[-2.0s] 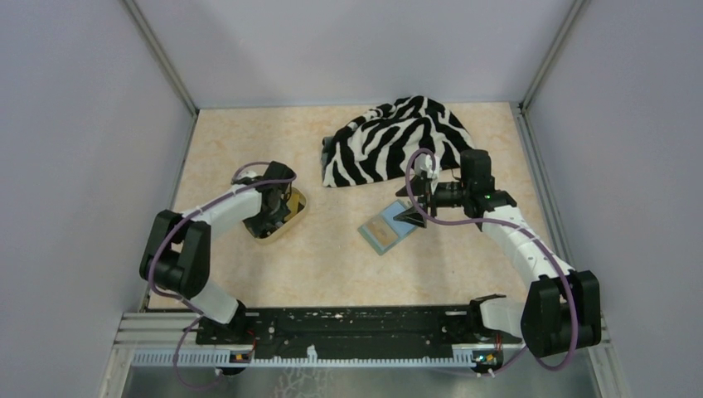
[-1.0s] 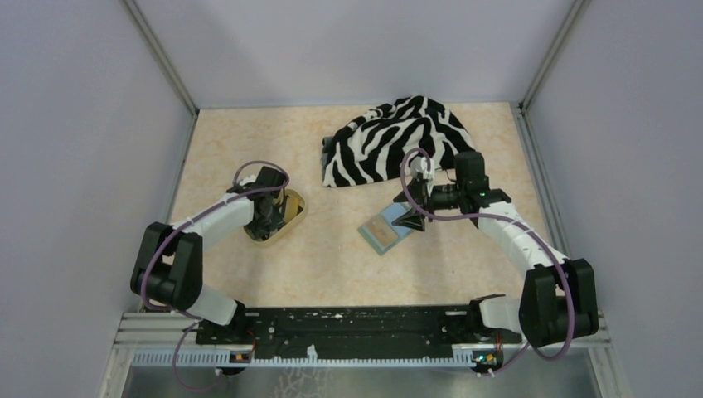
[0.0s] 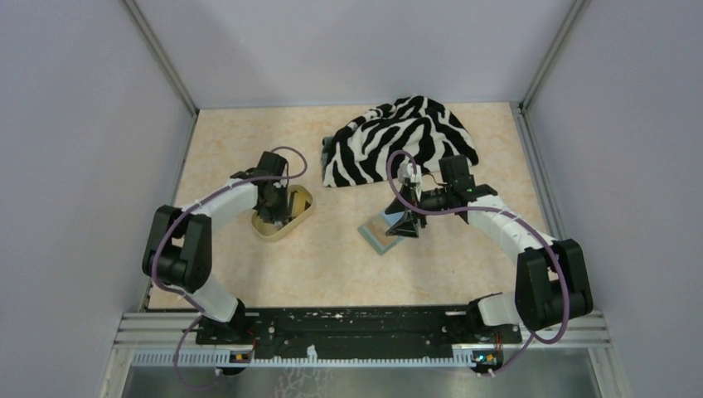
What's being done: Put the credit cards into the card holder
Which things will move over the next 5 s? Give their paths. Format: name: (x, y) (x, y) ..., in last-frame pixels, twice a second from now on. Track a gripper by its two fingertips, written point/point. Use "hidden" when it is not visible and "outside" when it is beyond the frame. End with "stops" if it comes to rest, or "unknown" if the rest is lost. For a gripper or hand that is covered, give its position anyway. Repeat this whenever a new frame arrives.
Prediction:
oval wooden tray of cards: (282, 213) (296, 208) (300, 207) (303, 207) (306, 208) (315, 212) (314, 216) stops
robot's left gripper: (281, 223)/(287, 222) (304, 213)/(308, 213) (291, 222)/(296, 221) (289, 224)/(294, 222) (288, 223)/(293, 221) (296, 223)/(301, 222) (296, 223)/(307, 221) (296, 223)/(305, 221) (292, 219)/(300, 217) (287, 221)/(294, 219) (282, 223)/(288, 222)
robot's right gripper: (385, 232)/(384, 214) (385, 234)/(385, 216) (351, 221)/(356, 205) (325, 194)/(333, 185) (324, 191)/(325, 190) (344, 210)/(346, 210) (338, 216)/(345, 214) (337, 214)/(344, 211) stops

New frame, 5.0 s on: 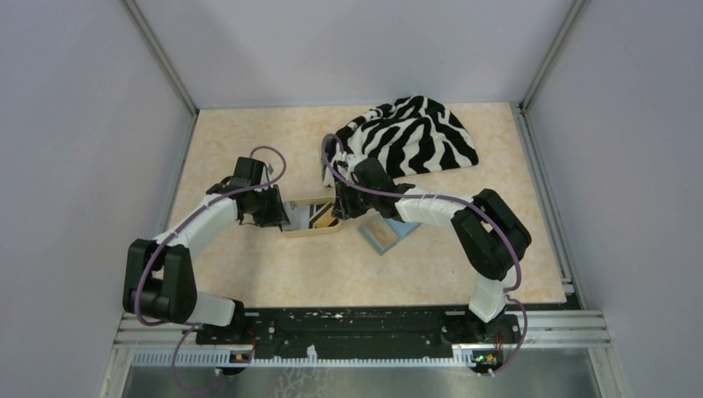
black credit card: hidden hidden hidden (276, 219) (276, 219) (275, 219) (274, 219) (271, 217) (270, 210) (299, 212) (341, 232)
robot's left gripper: (282, 223)/(288, 222) (278, 225)/(284, 223) (275, 225)/(281, 223) (273, 225)/(279, 223) (275, 227)/(281, 224) (274, 225)/(281, 222) (276, 224)/(276, 223) (273, 223)/(273, 223) (260, 212)/(260, 212) (290, 213)/(290, 213) (335, 239)/(335, 239)
robot's right gripper: (332, 214)/(339, 211) (332, 214)/(339, 212) (332, 215)/(339, 212) (333, 216)/(339, 213) (333, 216)/(339, 214) (333, 216)/(339, 214) (333, 217)/(339, 214) (329, 216)/(340, 211) (330, 213)/(340, 204) (353, 224)/(348, 199) (369, 247)/(358, 216)

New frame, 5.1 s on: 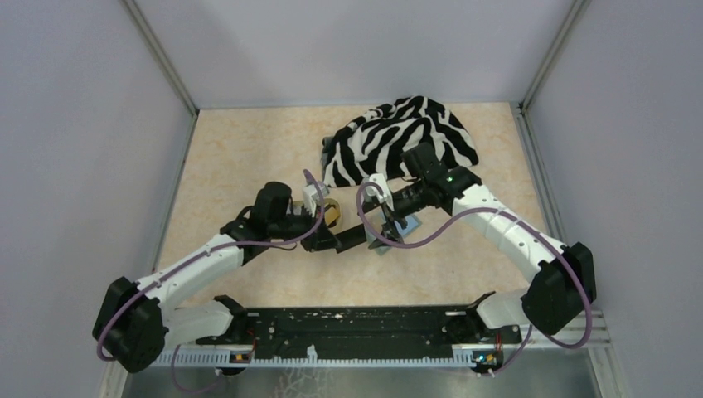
black credit card: (350, 239) (360, 238) (365, 236) (368, 212) (365, 205) (365, 208) (366, 220) (368, 237) (367, 238) (383, 216) (395, 211)
robot's left gripper: (341, 243)/(341, 243) (354, 244)/(354, 244) (343, 225)/(354, 241) (339, 223)/(350, 237) (351, 211)/(356, 219) (356, 210)/(356, 210) (356, 220)/(356, 220) (362, 238)/(362, 238) (360, 238)/(360, 238) (333, 239)/(348, 246) (366, 243)/(375, 243)
robot's right gripper: (368, 246)/(358, 216) (362, 244)/(358, 229) (361, 237)/(361, 237) (363, 210)/(363, 210) (361, 203)/(361, 203) (360, 206)/(360, 206) (367, 217)/(364, 200) (369, 230)/(366, 216) (366, 230)/(366, 230) (388, 198)/(388, 198) (396, 204)/(396, 204)

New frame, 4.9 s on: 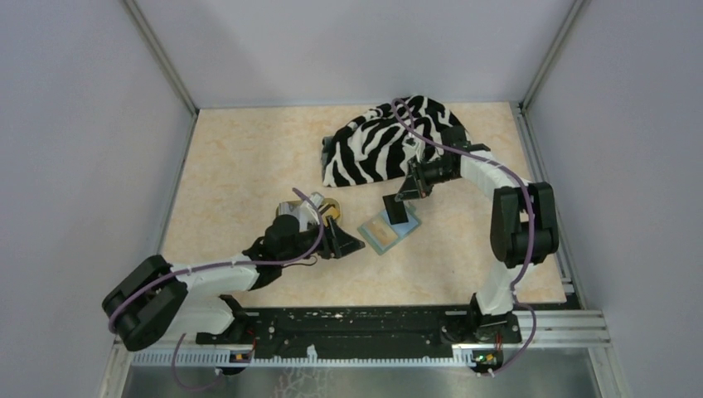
black credit card: (395, 209) (396, 218) (397, 216) (398, 215) (399, 221) (398, 226) stops
robot's left gripper: (354, 243)/(364, 243) (372, 242)/(382, 241) (373, 236)/(381, 235) (365, 240)/(374, 238) (366, 237)/(376, 236) (365, 234)/(376, 232) (362, 230)/(373, 229) (371, 226)/(377, 226) (377, 235)/(380, 235) stops
robot's right gripper: (395, 199)/(395, 199) (396, 207)/(396, 207) (399, 205)/(399, 205) (398, 206)/(398, 206) (399, 210)/(399, 210) (398, 214)/(398, 214) (400, 216)/(400, 216) (403, 215)/(403, 215) (407, 210)/(407, 210) (405, 212)/(405, 212) (403, 216)/(403, 216)

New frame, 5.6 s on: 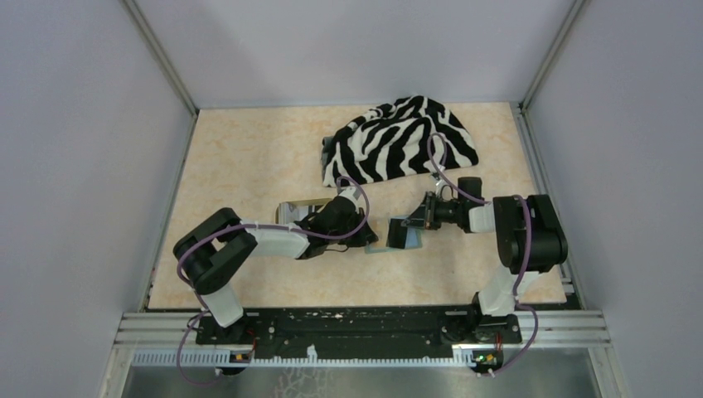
black credit card: (397, 233) (394, 235) (393, 236) (393, 236) (394, 236) (391, 236) (388, 236) (389, 236) (388, 236) (383, 239) (379, 241)
light blue card holder: (393, 234) (392, 236) (392, 236) (392, 236) (392, 236) (390, 237) (389, 237) (389, 237) (389, 237) (384, 240) (380, 242)
robot's right gripper: (401, 224)/(401, 224) (398, 226)/(398, 226) (399, 227)/(399, 227) (398, 227)/(398, 227) (401, 226)/(401, 226) (397, 228)/(397, 228) (394, 228)/(394, 228) (395, 229)/(395, 229) (393, 229)/(393, 229) (389, 228)/(389, 228) (380, 230)/(382, 230)

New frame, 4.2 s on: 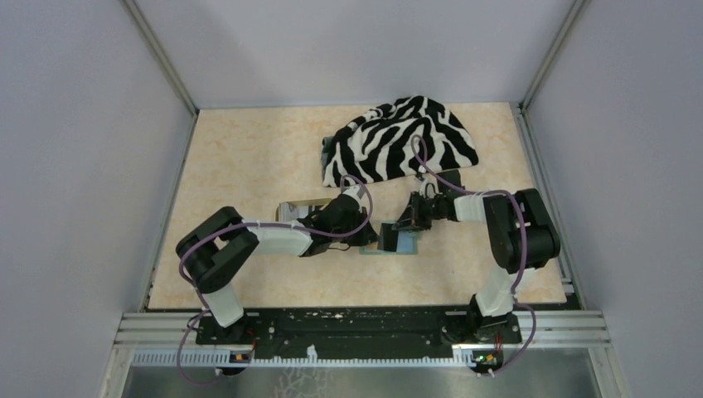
black credit card: (388, 236) (380, 240) (379, 241) (379, 241) hidden hidden hidden hidden hidden (360, 241) (360, 241)
light blue card holder: (389, 237) (382, 241) (380, 242) (380, 242) (380, 242) (380, 242) (375, 242) stops
robot's left gripper: (376, 237)/(377, 237) (376, 236)/(379, 236) (379, 228)/(382, 228) (399, 239)/(399, 239) (393, 240)/(394, 240) (380, 236)/(382, 236) (371, 235)/(378, 235) (359, 231)/(378, 235) (335, 233)/(357, 239) (330, 252)/(346, 255) (331, 249)/(336, 249)
robot's right gripper: (393, 229)/(393, 229) (388, 228)/(388, 228) (380, 230)/(382, 230) (380, 230)/(382, 231) (380, 230)/(382, 231) (378, 229)/(382, 230) (382, 219)/(387, 220) (392, 204)/(395, 202) (391, 217)/(390, 204) (391, 232)/(391, 227) (378, 242)/(378, 242)

